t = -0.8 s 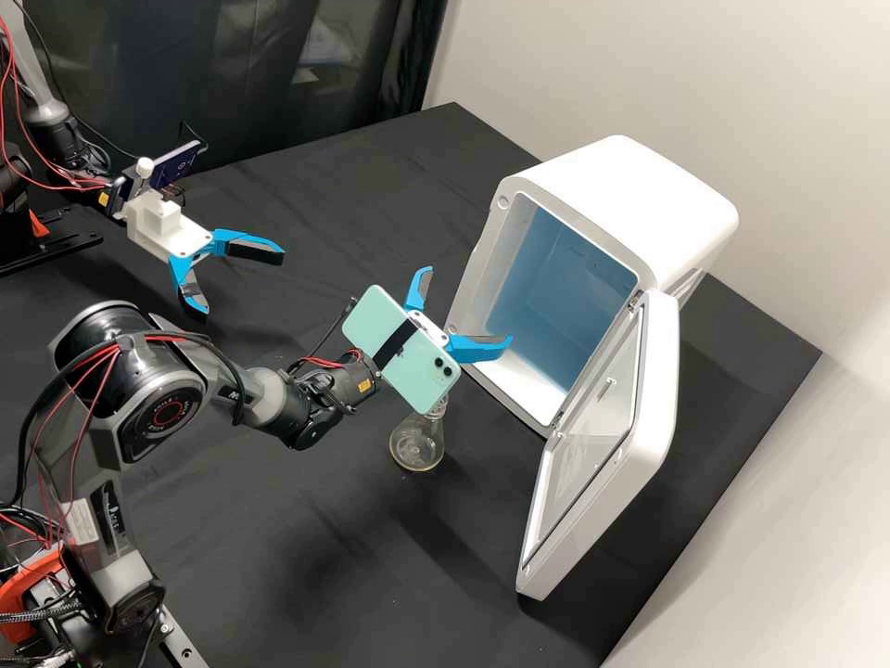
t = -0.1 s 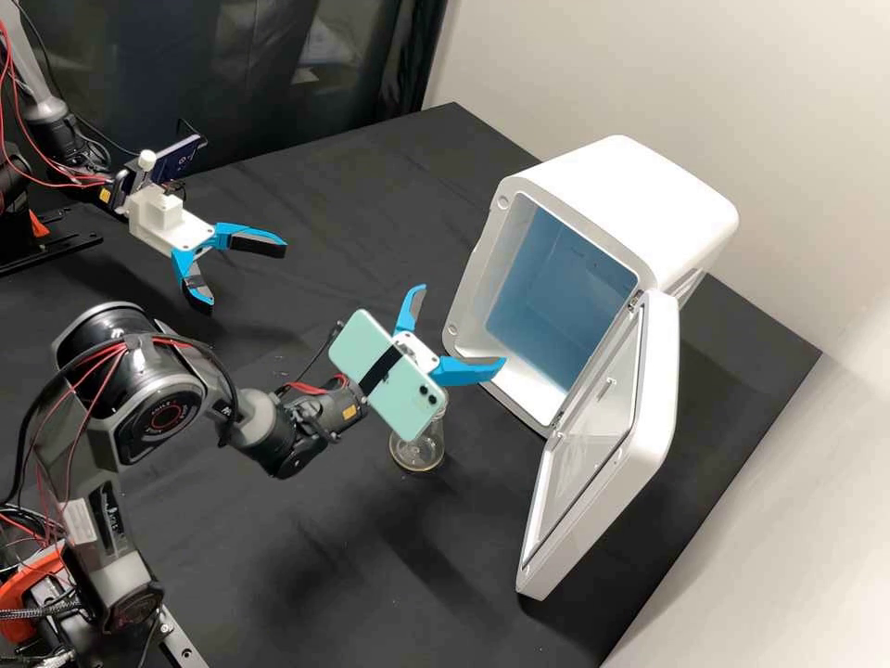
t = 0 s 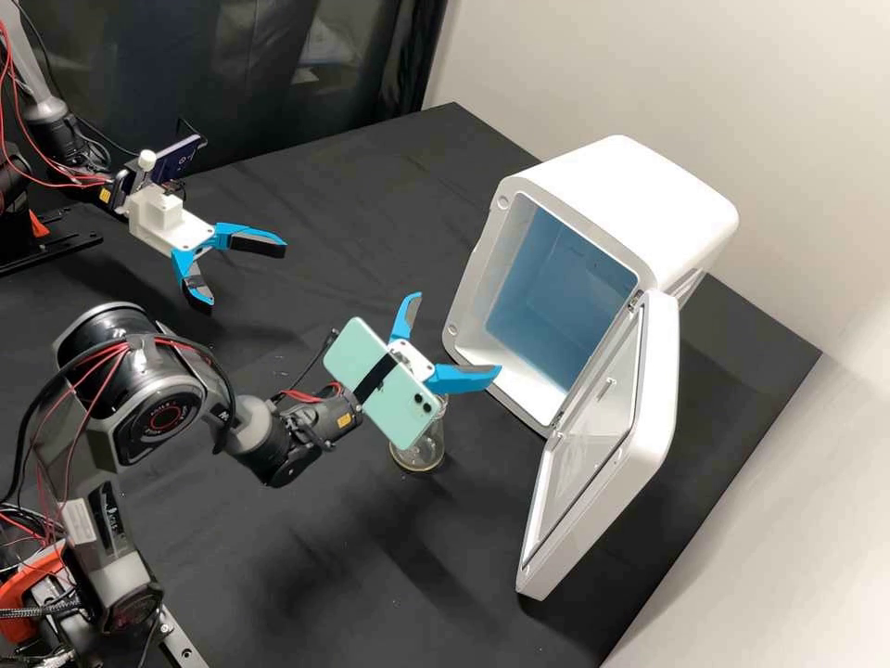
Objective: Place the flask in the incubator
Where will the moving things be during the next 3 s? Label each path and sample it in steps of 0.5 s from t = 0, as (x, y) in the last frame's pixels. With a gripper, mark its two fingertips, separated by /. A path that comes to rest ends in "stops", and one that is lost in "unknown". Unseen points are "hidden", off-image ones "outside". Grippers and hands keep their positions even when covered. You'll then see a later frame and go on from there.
right gripper: (420, 294)/(501, 367) (404, 333)/(479, 408) (418, 365)/(485, 444) (421, 377)/(485, 455) (422, 380)/(477, 446) (424, 381)/(470, 436) (425, 381)/(466, 426)

